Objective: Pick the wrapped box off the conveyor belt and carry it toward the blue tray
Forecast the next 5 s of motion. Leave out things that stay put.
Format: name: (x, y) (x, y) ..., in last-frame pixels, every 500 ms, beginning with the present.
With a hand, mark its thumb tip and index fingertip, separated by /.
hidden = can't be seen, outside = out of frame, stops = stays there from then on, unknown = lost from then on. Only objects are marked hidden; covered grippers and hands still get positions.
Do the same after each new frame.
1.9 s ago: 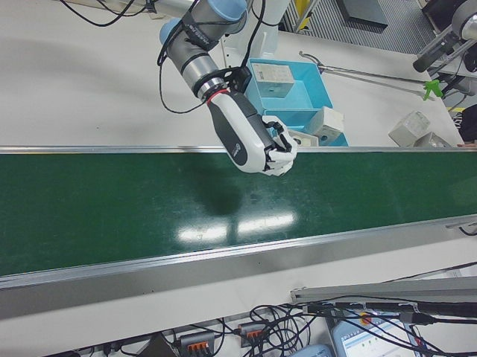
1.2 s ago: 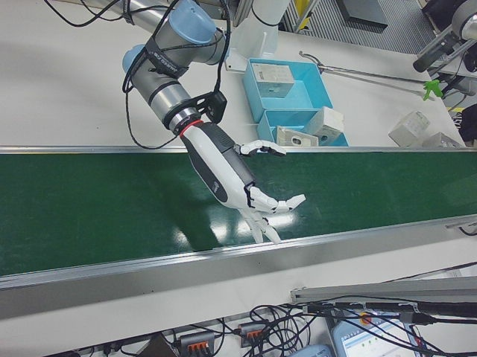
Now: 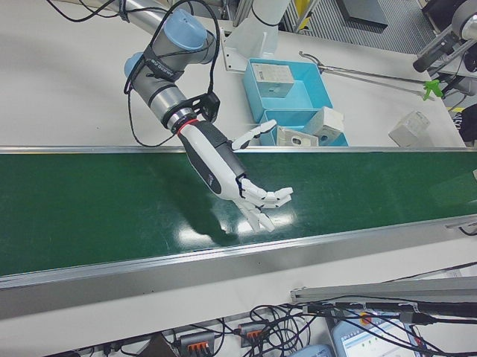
plastic-wrapped white box: (476, 175) (475, 176) (475, 177) (474, 178) (472, 177) (470, 176) (468, 175) (465, 174) (460, 174) (456, 174) (451, 175)
white five-fingered robot hand: (276, 122)/(292, 190) (276, 127)/(292, 191) (276, 131)/(291, 192) (277, 136)/(291, 192) (278, 138)/(292, 191) (279, 136)/(293, 188) (280, 134)/(295, 185) (283, 131)/(298, 181) (283, 131)/(297, 181) (280, 133)/(292, 187) (278, 136)/(287, 193)

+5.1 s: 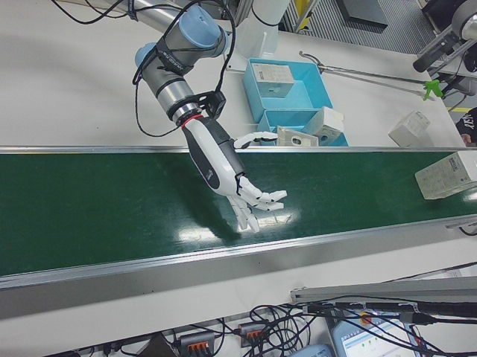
plastic-wrapped white box: (451, 175) (445, 175) (439, 175) (433, 176) (427, 176) (419, 176) (411, 177) (404, 177) (395, 177) (386, 178) (378, 178)
white five-fingered robot hand: (277, 136)/(286, 193) (279, 135)/(288, 193) (280, 134)/(289, 193) (280, 134)/(290, 192) (281, 134)/(290, 191) (283, 133)/(293, 187) (286, 132)/(296, 184) (288, 132)/(298, 182) (286, 138)/(296, 184) (285, 143)/(295, 188) (283, 148)/(294, 194)

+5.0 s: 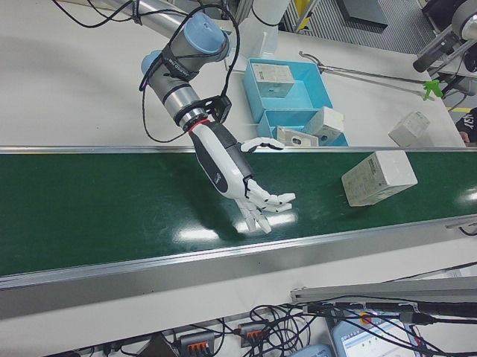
plastic-wrapped white box: (379, 178) (369, 178) (360, 179) (351, 179) (341, 179) (330, 180) (320, 180) (310, 180) (300, 180) (293, 178) (294, 168)
white five-fingered robot hand: (284, 147)/(294, 196) (276, 166)/(290, 180) (277, 156)/(282, 172) (281, 140)/(274, 166) (283, 136)/(277, 173) (284, 142)/(289, 190) (284, 146)/(295, 197) (285, 148)/(295, 198) (285, 150)/(295, 199) (280, 150)/(299, 199) (280, 143)/(304, 189)

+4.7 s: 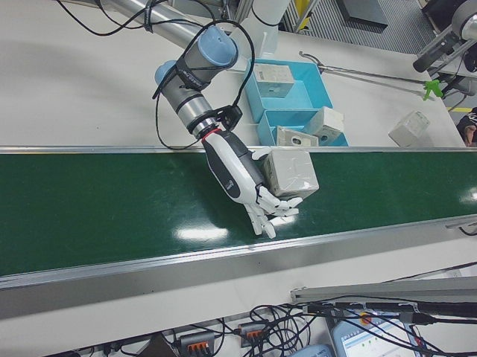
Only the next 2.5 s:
plastic-wrapped white box: (290, 176) (297, 159) (304, 143) (311, 127) (317, 110) (322, 97)
white five-fingered robot hand: (277, 150)/(302, 199) (283, 136)/(307, 179) (288, 122)/(312, 159) (295, 109)/(317, 141) (301, 95)/(323, 123) (307, 84)/(328, 108)

